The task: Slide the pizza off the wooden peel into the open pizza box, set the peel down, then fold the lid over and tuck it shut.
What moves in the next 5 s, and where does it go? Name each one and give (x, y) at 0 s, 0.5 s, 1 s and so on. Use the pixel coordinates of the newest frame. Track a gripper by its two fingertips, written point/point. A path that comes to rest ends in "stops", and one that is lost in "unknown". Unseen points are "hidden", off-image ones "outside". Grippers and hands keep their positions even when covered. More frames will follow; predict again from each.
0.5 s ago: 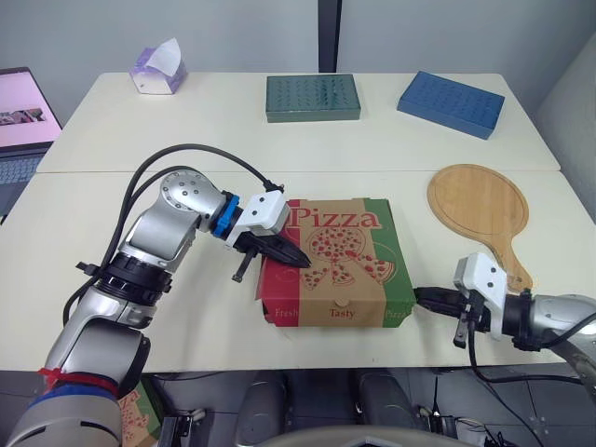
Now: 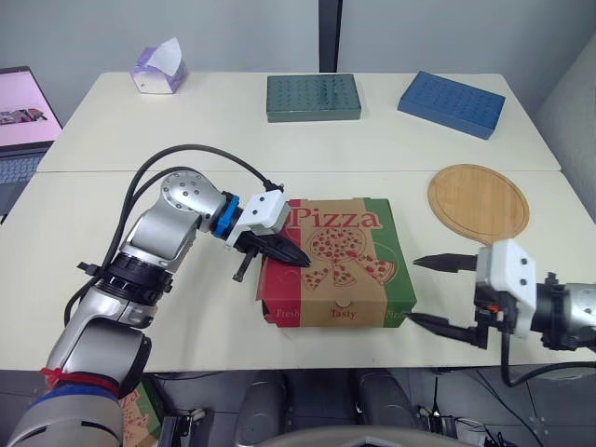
left gripper: (308, 266)/(310, 263) (309, 267)/(311, 263) (309, 268)/(311, 264) (310, 268)/(312, 264) (309, 271)/(311, 267) (310, 270)/(312, 267) (285, 269)/(287, 265) (255, 275)/(256, 271) (268, 286)/(269, 282) (272, 281)/(273, 276) (277, 275)/(278, 270)
right gripper: (405, 315)/(413, 263) (396, 310)/(404, 258) (387, 306)/(396, 254) (378, 302)/(388, 250) (382, 309)/(394, 259) (367, 293)/(373, 266) (355, 283)/(357, 274) (352, 284)/(352, 280) (353, 285)/(353, 281) (357, 281)/(357, 277) (361, 278)/(361, 274)

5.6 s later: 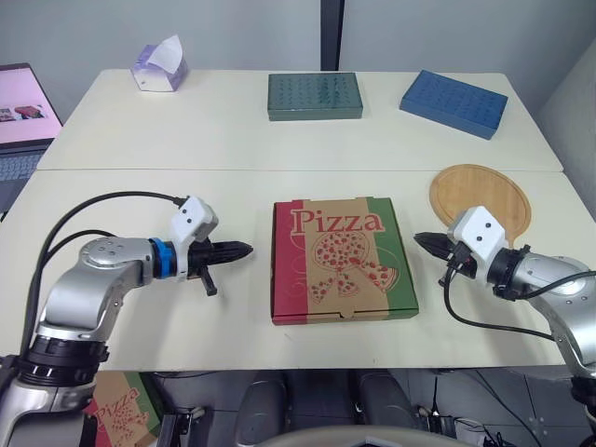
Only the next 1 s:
left gripper: (251, 250)/(252, 247) (267, 246)/(268, 241) (224, 248)/(225, 243)
right gripper: (413, 238)/(414, 235) (400, 268)/(400, 264) (425, 248)/(426, 244)

